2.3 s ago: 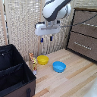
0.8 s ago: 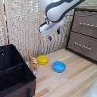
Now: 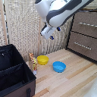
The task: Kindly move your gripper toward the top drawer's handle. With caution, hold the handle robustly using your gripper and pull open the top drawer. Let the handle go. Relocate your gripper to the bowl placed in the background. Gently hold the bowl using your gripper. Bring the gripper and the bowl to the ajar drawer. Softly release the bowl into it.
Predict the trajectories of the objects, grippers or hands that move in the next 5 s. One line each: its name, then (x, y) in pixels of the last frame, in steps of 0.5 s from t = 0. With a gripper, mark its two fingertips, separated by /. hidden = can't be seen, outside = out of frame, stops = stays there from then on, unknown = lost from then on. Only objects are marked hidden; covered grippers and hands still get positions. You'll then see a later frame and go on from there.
brown fabric drawer with metal handle: (86, 24) (86, 24) (86, 24) (86, 24) (86, 24) (86, 24) (86, 24) (85, 25) (83, 26) (81, 28) (80, 29)
gripper: (58, 31)/(53, 38) (63, 30)/(58, 37) (71, 27)/(66, 35) (80, 24)/(75, 32) (89, 22)/(83, 30) (92, 22)/(86, 31) (91, 24)/(87, 30) (89, 25)/(88, 26) (83, 27)/(82, 28) (76, 30)/(75, 31) (75, 30)/(73, 34)

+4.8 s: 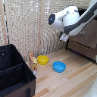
gripper: (75, 30)/(74, 33) (72, 30)/(68, 38) (67, 33)/(63, 41) (67, 37)/(62, 45) (67, 41)/(61, 48) (67, 44)/(60, 50) (66, 46)/(58, 50) (59, 47)/(52, 51) (53, 49)/(46, 53) (52, 54)/(45, 56) (51, 57)/(44, 59)

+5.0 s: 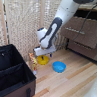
yellow bowl: (43, 60) (43, 60) (42, 59) (40, 53) (39, 42) (42, 33) (46, 24) (51, 16) (56, 8) (65, 4) (75, 3)
gripper: (51, 57)/(44, 59) (51, 58)/(45, 60) (48, 58)/(47, 59) (45, 51)/(45, 52) (44, 40)/(44, 40) (45, 29)/(45, 29) (51, 21)/(51, 21) (59, 14)/(59, 14) (62, 4)/(62, 4) outside outside

